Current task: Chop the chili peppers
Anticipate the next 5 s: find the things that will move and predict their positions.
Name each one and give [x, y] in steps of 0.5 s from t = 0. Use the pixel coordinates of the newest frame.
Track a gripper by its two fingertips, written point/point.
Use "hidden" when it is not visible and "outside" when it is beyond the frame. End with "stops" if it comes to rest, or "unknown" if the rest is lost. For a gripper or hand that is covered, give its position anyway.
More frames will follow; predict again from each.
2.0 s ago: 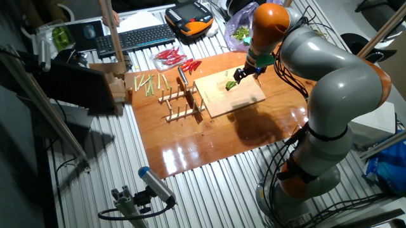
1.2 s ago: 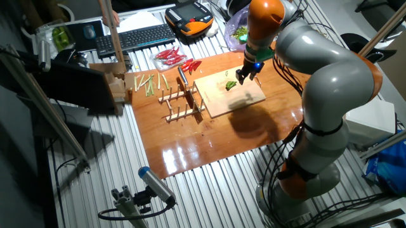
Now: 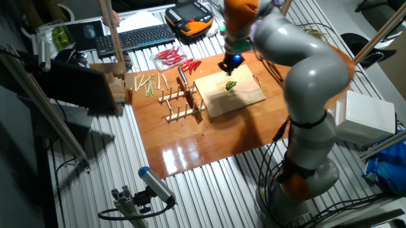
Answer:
gripper: [230, 75]/[230, 75] [218, 76]/[218, 76] [208, 79]/[211, 78] [196, 84]/[202, 82] [191, 87]/[196, 85] [186, 89]/[195, 86] [185, 91]/[194, 89] [185, 93]/[193, 90] [186, 94]/[194, 91] [188, 94]/[193, 92] [190, 93]/[191, 93]

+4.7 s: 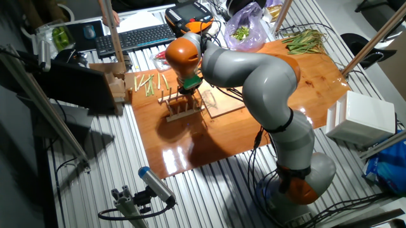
kitchen knife: [188, 91] [189, 89] [193, 87] [200, 83] [212, 78] [223, 72] [231, 73] stops
gripper: [190, 94]/[192, 93] [191, 92]/[191, 92] [192, 87]/[193, 87] [200, 82]/[201, 82] [209, 71]/[210, 71] [218, 70]/[219, 70] [226, 70]/[227, 70] [227, 72]/[227, 72] stops

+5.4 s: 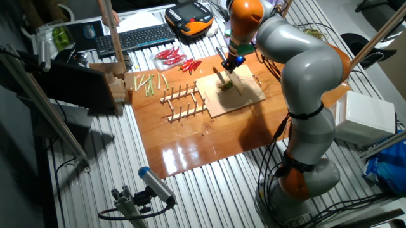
kitchen knife: [232, 75] [232, 76] [232, 78] [231, 78] [230, 80] [229, 81] [228, 82] [227, 82] [227, 83] [227, 83] [230, 79]
gripper: [228, 73]/[228, 73] [230, 73]/[230, 73] [228, 75]/[228, 75] [226, 76]/[227, 75] [225, 77]/[225, 77] [224, 78]/[224, 78] [223, 79]/[224, 79] [223, 80]/[223, 80] [223, 82]/[223, 82] [222, 82]/[222, 82] [224, 78]/[225, 77]

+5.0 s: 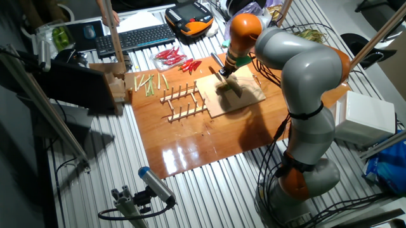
kitchen knife: [230, 79] [229, 80] [226, 83] [225, 84] [224, 85] [223, 85] [222, 82] [220, 85] [222, 86] [225, 81] [226, 79]
gripper: [224, 78]/[225, 77] [224, 78]/[225, 78] [222, 82]/[222, 81] [221, 82]/[221, 82] [220, 85]/[220, 84] [219, 84]/[219, 84] [218, 80]/[218, 80] [217, 83]/[217, 83] [217, 86]/[218, 86] [220, 81]/[220, 81] [222, 77]/[222, 77]

